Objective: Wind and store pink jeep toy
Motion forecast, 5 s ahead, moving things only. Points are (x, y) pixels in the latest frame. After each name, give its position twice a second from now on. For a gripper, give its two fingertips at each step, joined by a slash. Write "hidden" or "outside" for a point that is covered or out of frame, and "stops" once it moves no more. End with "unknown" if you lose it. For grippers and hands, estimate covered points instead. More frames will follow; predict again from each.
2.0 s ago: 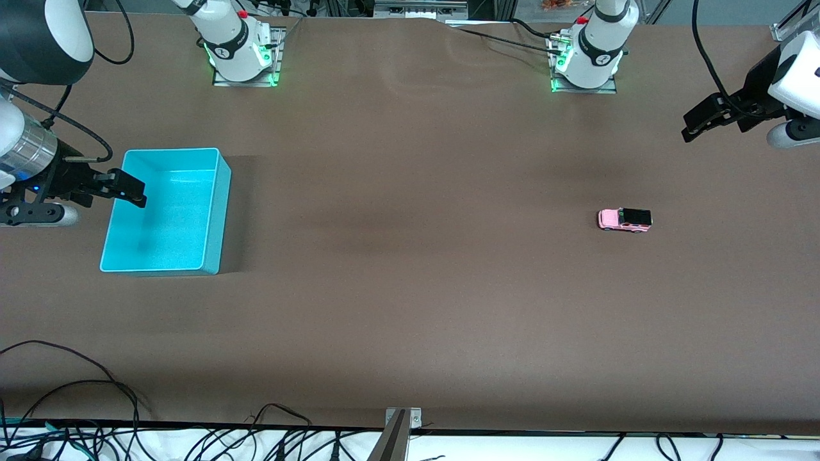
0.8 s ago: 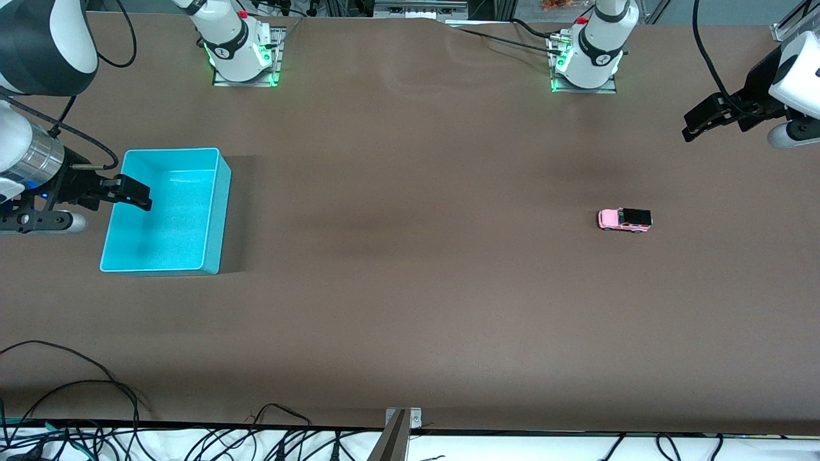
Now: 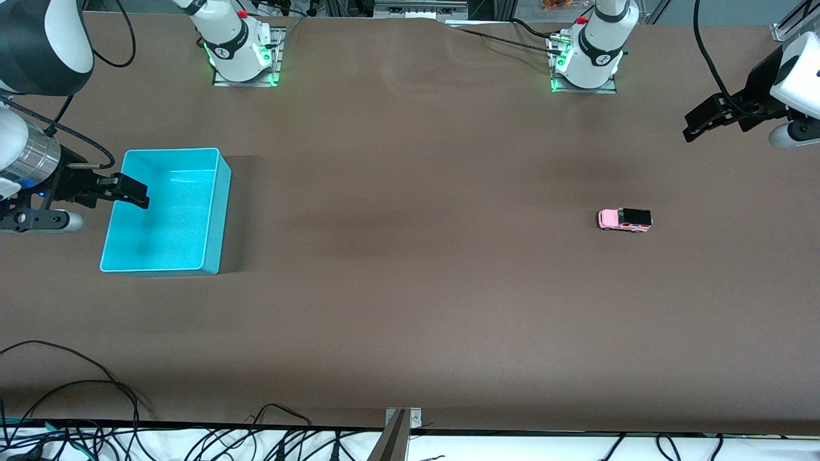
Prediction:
robot's left gripper: (688, 135)/(739, 126) (689, 135)/(740, 126) (689, 135)/(740, 126) (689, 135)/(740, 126) (689, 135)/(740, 126) (689, 135)/(740, 126) (689, 135)/(740, 126) (692, 136)/(742, 127) (701, 146)/(749, 134) (687, 167)/(732, 155) (673, 181)/(715, 169)

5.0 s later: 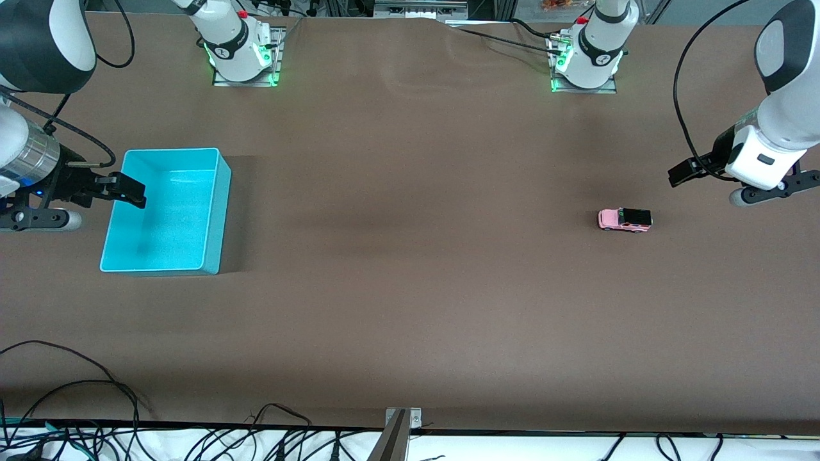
robot's left gripper: (672, 181)/(715, 170) (653, 196)/(691, 186) (644, 199)/(682, 196) (629, 194)/(665, 202) (624, 194)/(653, 217) (629, 194)/(645, 224) (629, 201)/(638, 232) (631, 205)/(638, 236) (629, 214)/(632, 231) stops

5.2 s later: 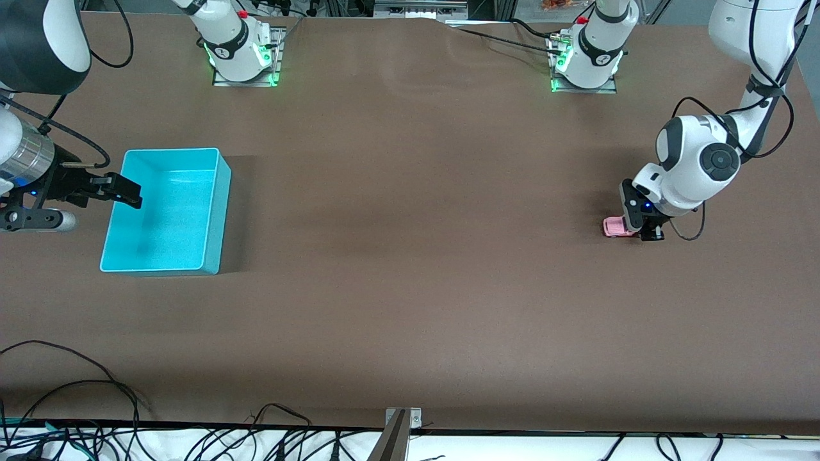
pink toy jeep: (630, 227) (651, 225) (674, 223) (687, 222) (690, 222) (676, 222) (638, 222) (564, 223) (484, 224) (392, 225) (307, 225)
robot's left gripper: (634, 218)/(638, 235) (654, 217)/(660, 233) (677, 215)/(681, 232) (696, 213)/(701, 229) (695, 212)/(701, 230) (697, 208)/(706, 238) (698, 209)/(707, 239) (715, 220)/(727, 251) (745, 210)/(764, 242) (759, 205)/(786, 236) (746, 196)/(780, 227)

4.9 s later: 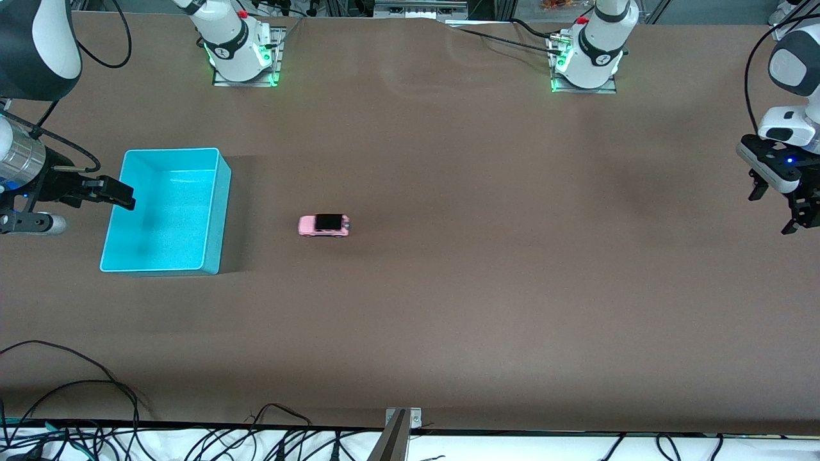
pink toy jeep: (324, 225) (257, 225) (247, 225) (247, 225) (247, 225) (247, 225) (247, 225) (247, 225) (246, 227) (240, 237) (208, 229)
robot's left gripper: (755, 201)/(787, 232) (736, 182)/(776, 211) (730, 158)/(779, 184) (718, 112)/(777, 126) (712, 81)/(777, 94) (694, 87)/(751, 103) (711, 93)/(764, 109) (691, 95)/(748, 107) stops
robot's right gripper: (83, 203)/(131, 205) (84, 200)/(132, 202) (98, 195)/(144, 196) (140, 207)/(181, 191) (185, 224)/(210, 194) (222, 233)/(234, 199) (245, 239)/(249, 207) (250, 236)/(251, 207) (251, 233)/(251, 216) (242, 246)/(245, 226) (209, 236)/(213, 215)

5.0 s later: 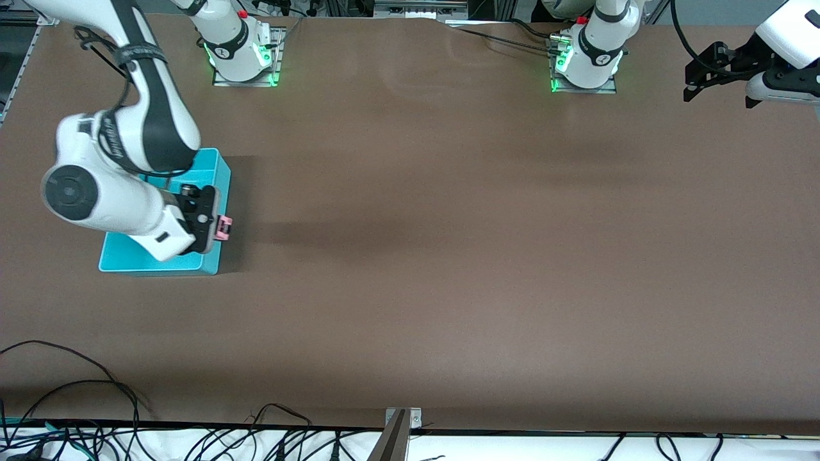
pink toy jeep: (205, 228) (185, 209) (170, 193) stops
robot's left gripper: (688, 96)/(745, 102) (687, 96)/(744, 102) (670, 93)/(727, 101) (661, 91)/(717, 101) (661, 91)/(717, 101) (659, 91)/(716, 100) (664, 90)/(721, 99) (660, 95)/(716, 104) (674, 98)/(730, 106) (693, 108)/(749, 112) (691, 112)/(747, 117)
robot's right gripper: (203, 235)/(206, 214) (171, 212)/(172, 192) (173, 200)/(174, 182) (177, 200)/(178, 182) (174, 202)/(175, 181) (153, 221)/(157, 185) (109, 228)/(137, 191) (118, 215)/(163, 203) (94, 204)/(142, 197) (88, 167)/(136, 161) (82, 168)/(132, 162)

